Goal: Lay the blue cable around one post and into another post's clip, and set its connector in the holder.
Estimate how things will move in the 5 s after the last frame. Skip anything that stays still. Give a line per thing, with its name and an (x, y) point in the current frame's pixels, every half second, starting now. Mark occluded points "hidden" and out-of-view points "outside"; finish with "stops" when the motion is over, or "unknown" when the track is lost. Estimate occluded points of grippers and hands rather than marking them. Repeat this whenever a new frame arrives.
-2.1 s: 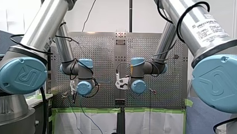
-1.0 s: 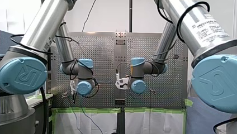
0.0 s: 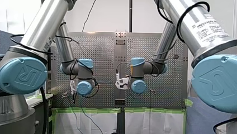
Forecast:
blue cable: (83, 106) (83, 106) (82, 106) (81, 107) (80, 106) (81, 105) (81, 104) (83, 99) (79, 92) (76, 86) (79, 80)
robot's left gripper: (93, 82) (93, 82) (93, 82) (93, 82) (95, 83) (95, 84) (94, 79) (94, 68) (89, 62) (83, 50) (77, 39)
robot's right gripper: (128, 79) (128, 79) (127, 82) (124, 88) (124, 89) (124, 89) (123, 83) (125, 70) (123, 54) (119, 43) (116, 40)

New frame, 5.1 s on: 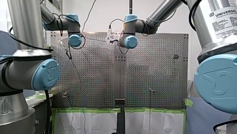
blue cable: (80, 79) (67, 67) (68, 64) (72, 64) (68, 65) (64, 67) (64, 67) (65, 67) (67, 67) (70, 66) (75, 64)
robot's left gripper: (76, 37) (69, 22) (71, 26) (67, 27) (64, 28) (65, 33) (65, 37) (67, 43) (69, 49) (72, 50) (71, 50)
robot's right gripper: (115, 41) (112, 39) (111, 29) (112, 25) (110, 28) (109, 32) (109, 38) (111, 41) (114, 53) (117, 60) (122, 66)

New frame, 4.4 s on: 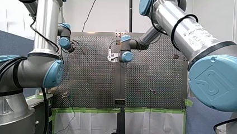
blue cable: (69, 67) (74, 65) (78, 63) (84, 62) (90, 63) (96, 66) (100, 70) (103, 72) stops
robot's right gripper: (116, 59) (120, 65) (128, 70) (137, 75) (148, 80) (155, 93) (164, 108) (170, 112) (177, 108) (180, 102) (173, 90)

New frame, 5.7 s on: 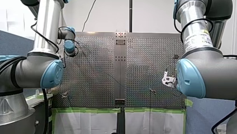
robot's left gripper: (72, 54) (72, 56) (69, 55) (63, 53) (59, 38) (62, 22) (70, 10) (76, 20) (75, 27) (73, 32) (69, 31)
robot's right gripper: (173, 79) (173, 87) (173, 87) (172, 87) (172, 87) (172, 87) (171, 87) (170, 87) stops

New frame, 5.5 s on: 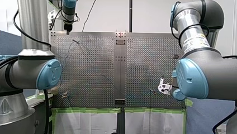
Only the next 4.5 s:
robot's left gripper: (68, 31) (69, 31) (75, 30) (87, 42) (95, 57) (104, 73) (113, 82) (119, 89) (119, 91) (120, 88)

